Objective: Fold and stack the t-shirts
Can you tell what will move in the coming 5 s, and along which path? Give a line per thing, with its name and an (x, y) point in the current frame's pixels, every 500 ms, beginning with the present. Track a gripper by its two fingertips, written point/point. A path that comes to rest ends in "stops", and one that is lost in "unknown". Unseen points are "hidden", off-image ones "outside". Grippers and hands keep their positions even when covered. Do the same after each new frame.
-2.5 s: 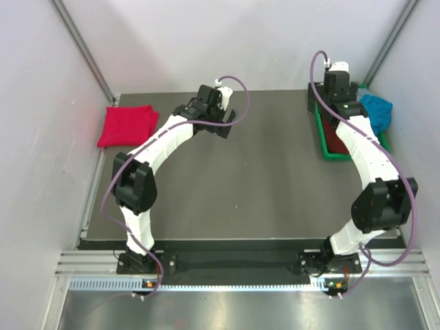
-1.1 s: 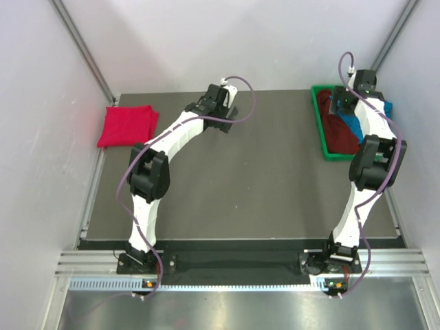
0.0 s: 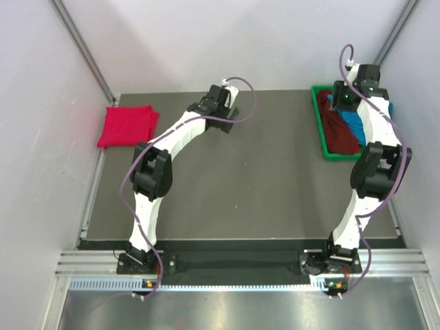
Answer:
dark red t-shirt: (337, 127) (337, 127) (337, 113) (288, 101) (250, 133) (244, 146) stops
robot's left gripper: (209, 118)/(227, 127) (209, 118)/(227, 127) (209, 116)/(228, 125) (183, 84)/(204, 90) (166, 85)/(188, 89) (155, 83)/(178, 87) (141, 88)/(163, 89) (139, 106)/(163, 107) (142, 106)/(165, 107) (144, 111)/(167, 112) (149, 116)/(172, 116)
robot's right gripper: (329, 108)/(340, 109) (332, 122)/(332, 122) (337, 95)/(337, 95) (294, 65)/(294, 65) (276, 79)/(277, 79) (260, 123)/(266, 118) (207, 153)/(213, 144) (206, 184)/(209, 175) (214, 174)/(214, 174) (212, 118)/(215, 113) (217, 164)/(222, 153)

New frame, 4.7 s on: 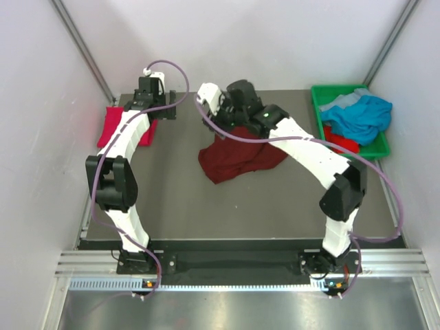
dark red t-shirt: (245, 148) (245, 148) (243, 147) (239, 142) (252, 147) (256, 152) stops
robot's left gripper: (148, 114)/(171, 114) (150, 121)/(172, 121) (150, 121)/(172, 121) (147, 118)/(169, 118) (147, 117)/(170, 116) (149, 116)/(172, 116) (150, 117)/(172, 117) (148, 117)/(171, 117) (148, 123)/(170, 124) (140, 124)/(163, 124) (140, 124)/(163, 124)
robot's right gripper: (210, 129)/(218, 114) (218, 167)/(223, 156) (217, 150)/(217, 150) (211, 91)/(211, 91) (288, 130)/(288, 130) (281, 137)/(290, 128) (237, 149)/(242, 141) (242, 182)/(245, 173) (237, 177)/(240, 168) (239, 179)/(241, 173) (247, 170)/(247, 170)

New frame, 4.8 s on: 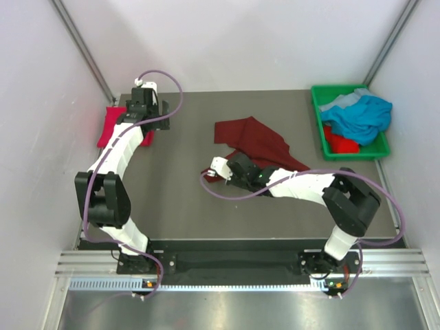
robot's left gripper: (140, 124)/(163, 124) (142, 124)/(165, 123) (143, 125)/(166, 124) (143, 125)/(166, 124) (143, 126)/(166, 124) (145, 120)/(167, 118) (154, 120)/(175, 119) (158, 121)/(179, 120) (158, 122)/(179, 122) (155, 122)/(176, 121) (151, 124)/(173, 123)
robot's right gripper: (242, 175)/(242, 175) (249, 151)/(252, 145) (243, 175)/(246, 166) (243, 188)/(246, 179) (251, 175)/(251, 172) (258, 151)/(258, 151) (270, 142)/(270, 142) (262, 167)/(264, 163) (232, 161)/(234, 152) (227, 175)/(228, 166) (229, 170)/(230, 162)

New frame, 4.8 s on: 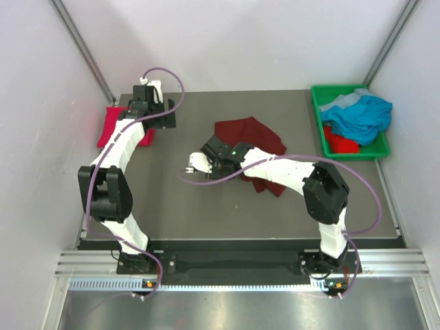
robot's right gripper: (228, 174)/(229, 165) (232, 165)/(232, 159) (233, 164)/(233, 164) (231, 169)/(232, 160) (235, 169)/(235, 164) (238, 159)/(238, 159) (251, 113)/(251, 113) (249, 151)/(253, 137) (233, 170)/(234, 157) (233, 162)/(234, 152) (235, 154)/(235, 154)

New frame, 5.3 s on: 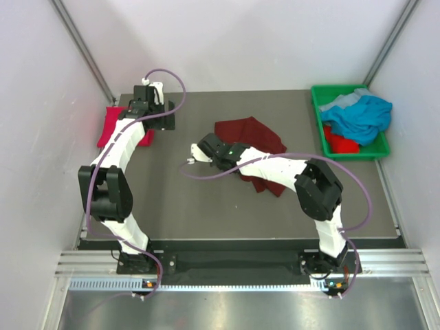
dark red t-shirt: (256, 153) (257, 150) (262, 144) (266, 141) (267, 142) (267, 142) (267, 142) (267, 142) (267, 142) (266, 142) (262, 138)
robot's left gripper: (150, 125)/(172, 125) (154, 124)/(175, 125) (191, 129)/(209, 134) (217, 122)/(231, 128) (205, 137)/(217, 140) (217, 143)/(228, 145) (223, 145)/(223, 145) (211, 140)/(218, 141) (212, 139)/(218, 140) (218, 141)/(218, 141) (205, 123)/(205, 123)
robot's right gripper: (233, 149)/(233, 149) (252, 117)/(252, 117) (293, 75)/(293, 75) (326, 79)/(326, 79) (320, 79)/(320, 79) (316, 81)/(316, 81) (316, 79)/(316, 79) (316, 78)/(316, 78) (315, 78)/(315, 78) (315, 79)/(315, 79) (322, 71)/(322, 71)

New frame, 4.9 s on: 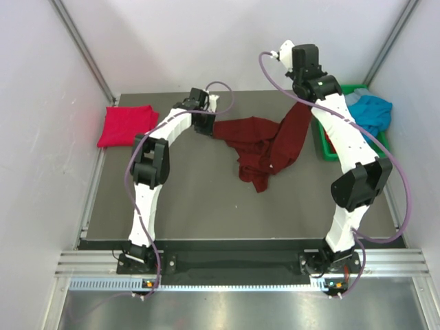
dark red t-shirt: (265, 141) (253, 129) (273, 126) (274, 144) (261, 137) (266, 117) (271, 123) (261, 138) (251, 154) (244, 158) (242, 158)
robot's left gripper: (212, 135)/(212, 135) (189, 81)/(189, 81) (152, 76)/(152, 76) (135, 72)/(135, 72) (154, 67)/(154, 67) (138, 62)/(138, 62) (91, 76)/(91, 76) (131, 89)/(131, 89) (161, 115)/(161, 115) (168, 99)/(168, 99) (167, 100)/(167, 100)
robot's right gripper: (318, 75)/(318, 75) (330, 66)/(330, 66) (398, 76)/(398, 76) outside (386, 46)/(386, 46) (385, 46)/(385, 46) outside (410, 68)/(410, 68) (327, 66)/(327, 66) (308, 80)/(308, 80) (302, 76)/(302, 76)

